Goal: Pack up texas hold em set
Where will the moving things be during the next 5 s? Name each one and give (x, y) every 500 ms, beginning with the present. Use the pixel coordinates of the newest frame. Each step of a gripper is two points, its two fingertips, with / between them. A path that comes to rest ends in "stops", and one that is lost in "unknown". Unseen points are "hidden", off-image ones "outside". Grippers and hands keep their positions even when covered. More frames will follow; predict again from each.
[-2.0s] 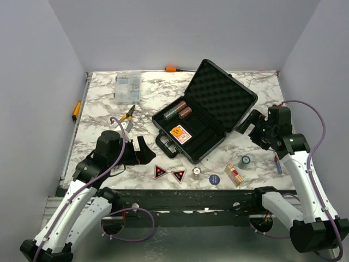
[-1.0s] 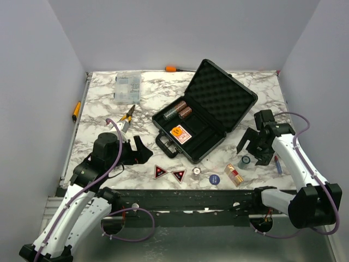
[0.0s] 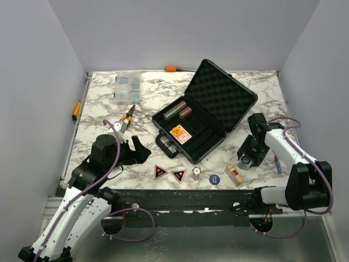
teal poker chip stack: (244, 162) (244, 153) (238, 145) (226, 137) (213, 130) (197, 134) (194, 140) (193, 143) (192, 143) (190, 144) (188, 145)
robot's left gripper: (136, 152)/(151, 151) (135, 151)/(150, 151) (135, 149)/(152, 150) (150, 135)/(164, 145) (169, 121)/(176, 137) (182, 132)/(187, 148) (188, 133)/(192, 149) (187, 136)/(190, 149) (187, 140)/(190, 150) stops
robot's right gripper: (240, 159)/(250, 166) (243, 156)/(249, 160) (244, 142)/(251, 147) (236, 131)/(242, 136) (213, 127)/(218, 130) (197, 132)/(201, 133) (192, 140)/(195, 140) (191, 143)/(193, 143) (190, 144)/(192, 144) (189, 144)/(192, 143) (187, 141)/(194, 139)

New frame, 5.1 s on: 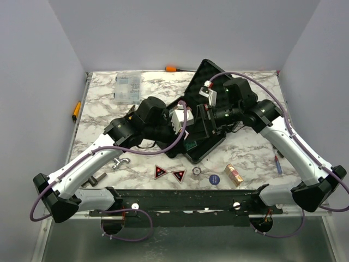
teal poker chip stack: (188, 145) (178, 136) (171, 122) (171, 118) (172, 121) stops
robot's left gripper: (185, 144)/(187, 150) (176, 137)/(180, 143) (167, 124)/(172, 128) (164, 121)/(169, 124) (168, 121)/(172, 124) (170, 120)/(175, 123) (171, 119)/(176, 122) (169, 118)/(178, 124) (163, 102)/(178, 112) (135, 105)/(155, 110) (121, 131)/(141, 134)
robot's right gripper: (187, 139)/(195, 137) (197, 124)/(212, 122) (201, 120)/(218, 120) (200, 121)/(217, 122) (199, 121)/(217, 121) (197, 118)/(215, 117) (194, 115)/(212, 114) (192, 115)/(210, 113) (193, 113)/(211, 112) (198, 113)/(216, 112) (202, 123)/(219, 124)

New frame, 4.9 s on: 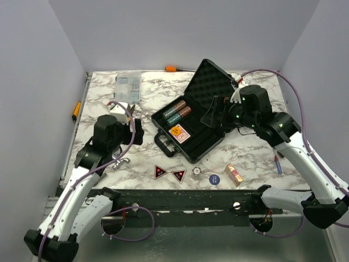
red and gold card box: (234, 175) (234, 175) (234, 175) (234, 175) (234, 175) (234, 176) (231, 177) (225, 169) (218, 157) stops
robot's left gripper: (123, 127)/(143, 130) (117, 141)/(137, 143) stops
robot's right gripper: (202, 119)/(220, 119) (203, 132)/(221, 134) (208, 147)/(227, 150) (214, 159)/(234, 162) (219, 166)/(237, 168) (225, 168)/(236, 171) (229, 170)/(233, 170) (223, 158)/(226, 158) (216, 147)/(219, 148) (212, 149)/(225, 151) (215, 152)/(223, 153)

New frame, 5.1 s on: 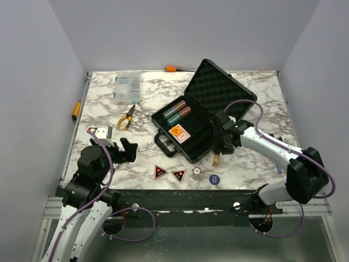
red and gold card box: (217, 156) (217, 156) (218, 154) (219, 146) (206, 126) (192, 119) (191, 119) stops
robot's left gripper: (117, 142)/(136, 143) (116, 142)/(136, 143) (116, 142)/(136, 143) (119, 143)/(138, 143) (141, 133)/(155, 131) (166, 124)/(180, 123) (173, 117)/(188, 117) (176, 113)/(192, 111) (181, 113)/(196, 110) stops
robot's right gripper: (215, 152)/(222, 153) (214, 153)/(222, 154) (216, 157)/(220, 158) (219, 149)/(221, 149) (206, 129)/(208, 129) (194, 123)/(196, 123) (192, 123)/(193, 123) (191, 123)/(193, 123) (191, 123)/(193, 123) (191, 124)/(193, 123) (189, 124)/(198, 123)

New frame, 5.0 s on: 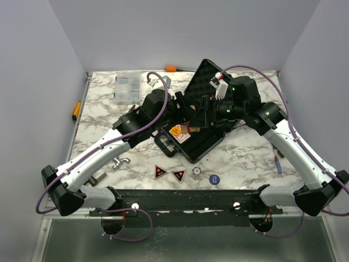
red and gold card box: (189, 120) (188, 116) (191, 110) (191, 112) (191, 115) (193, 116) (194, 119) (196, 121) (196, 122) stops
robot's left gripper: (182, 115)/(195, 112) (181, 110)/(193, 106) (184, 104)/(196, 99) (185, 107)/(196, 100) (182, 113)/(191, 105) (182, 114)/(191, 107) (185, 115)/(194, 108) (185, 119)/(194, 112) (186, 120)/(195, 113) stops
robot's right gripper: (189, 124)/(198, 123) (201, 122)/(214, 121) (213, 120)/(230, 123) (215, 121)/(233, 124) (216, 123)/(234, 125) (217, 125)/(235, 127) (219, 128)/(237, 130) (219, 130)/(237, 131) stops

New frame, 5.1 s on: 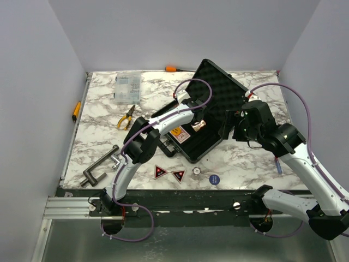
robot's left gripper: (187, 121)/(196, 114) (184, 126)/(198, 116) (181, 116)/(197, 107) (145, 125)/(164, 119) (124, 137)/(144, 134) (114, 146)/(132, 146) (114, 146)/(132, 146) (114, 146)/(132, 146) (114, 146)/(132, 146) (116, 147)/(134, 146) (119, 147)/(137, 146)
robot's right gripper: (220, 131)/(239, 133) (220, 131)/(238, 133) (217, 127)/(235, 129) (200, 123)/(217, 126) (187, 112)/(196, 114) (186, 111)/(188, 112) (185, 115)/(185, 115) (187, 118)/(188, 118) (189, 119)/(192, 120) (193, 121)/(197, 122) (201, 132)/(205, 132)

